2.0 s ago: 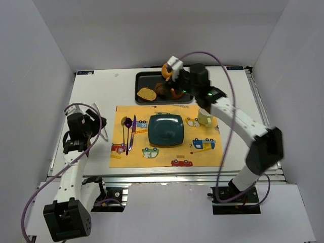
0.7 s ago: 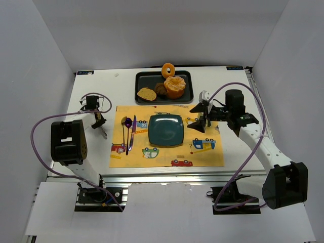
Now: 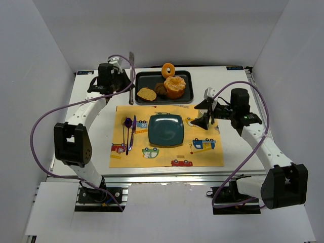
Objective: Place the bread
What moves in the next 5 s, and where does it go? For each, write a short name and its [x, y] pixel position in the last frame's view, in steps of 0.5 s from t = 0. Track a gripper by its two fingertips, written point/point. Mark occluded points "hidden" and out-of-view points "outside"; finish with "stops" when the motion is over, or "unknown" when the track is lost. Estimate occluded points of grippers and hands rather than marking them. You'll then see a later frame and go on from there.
metal tongs: [132, 78] [144, 76] [150, 81] [151, 83] [153, 82] [154, 82] [156, 83] [156, 83] [156, 83] [156, 81] [156, 80]
robot's left gripper: [132, 86]/[133, 86] [145, 83]/[147, 83] [148, 87]/[152, 86] [148, 84]/[153, 83] [149, 87]/[154, 86] [150, 87]/[156, 86] [152, 89]/[156, 88] [152, 90]/[156, 89] [152, 90]/[156, 88] [152, 86]/[157, 84] [152, 86]/[157, 84]

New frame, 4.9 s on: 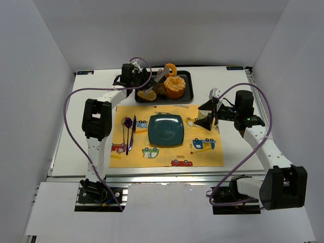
orange ring-shaped bread: [170, 70] [170, 70] [170, 70] [170, 70] [169, 66] [165, 57] [159, 45] [171, 100] [165, 127] stops
metal tongs: [156, 80] [155, 82] [156, 80] [156, 80] [155, 78] [151, 72] [144, 65] [149, 118] [143, 140] [143, 139] [136, 129]
robot's left gripper: [153, 86]/[157, 84] [151, 88]/[155, 86] [152, 85]/[156, 83] [152, 86]/[156, 84] [153, 88]/[156, 87] [153, 88]/[155, 87] [139, 73]/[141, 72] [145, 131]/[147, 131] [140, 147]/[142, 147] [138, 145]/[143, 143] [135, 129]/[135, 129]
robot's right gripper: [194, 122]/[198, 108] [194, 121]/[198, 108] [194, 121]/[198, 108] [194, 121]/[198, 108] [194, 121]/[198, 108] [194, 122]/[198, 109] [194, 123]/[198, 109] [195, 121]/[196, 118] stops

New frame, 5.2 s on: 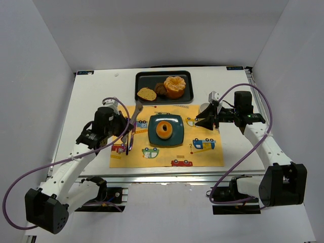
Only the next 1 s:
metal tongs: [132, 121] [103, 118] [99, 121]
robot's left gripper: [132, 126]/[132, 126] [101, 126]/[101, 126] [91, 129]/[104, 129]

